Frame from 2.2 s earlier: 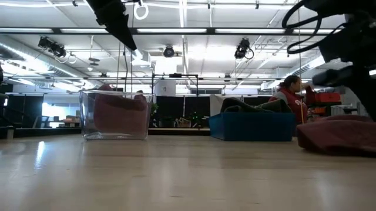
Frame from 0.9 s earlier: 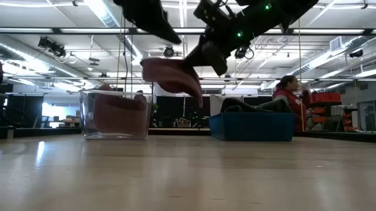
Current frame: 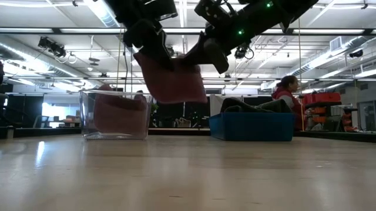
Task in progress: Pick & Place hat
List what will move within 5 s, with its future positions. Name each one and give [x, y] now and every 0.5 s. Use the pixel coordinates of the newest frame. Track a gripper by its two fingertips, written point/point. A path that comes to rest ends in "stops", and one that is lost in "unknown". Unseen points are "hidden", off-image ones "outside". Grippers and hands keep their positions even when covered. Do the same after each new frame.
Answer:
dark red beanie hat: [172, 78] [142, 57] [107, 68] [105, 83] [112, 97] [117, 108] stops
clear plastic bin: [116, 114] [101, 115] [97, 115] [103, 115] [110, 115] [116, 115] stops
dark red beanie hat: [120, 112] [113, 113] [111, 113] [116, 113] [122, 112] [126, 112] stops
robot's left gripper: [173, 69]/[173, 69] [143, 55]/[143, 55] [94, 50]/[94, 50] [101, 89]/[100, 89] [115, 100]/[113, 101] [120, 75]/[115, 75] [107, 2]/outside [97, 2]/outside [98, 18]/[95, 11] [102, 31]/[99, 25] [103, 37]/[100, 31]
robot's right gripper: [182, 62]/[182, 62] [184, 69]/[185, 66] [188, 76]/[189, 72] [186, 75]/[187, 71] [186, 76]/[188, 72] [193, 57]/[195, 53] outside outside [310, 8]/[305, 15] [306, 25]/[300, 32] [317, 30]/[307, 37]

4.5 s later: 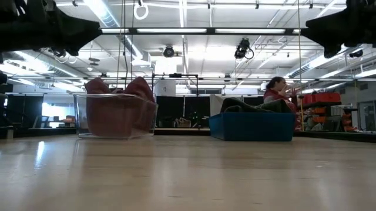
robot's right gripper: [306, 25]/[300, 32] [317, 30]/[307, 37] [299, 44]/[293, 49] [292, 51]/[289, 55] stops

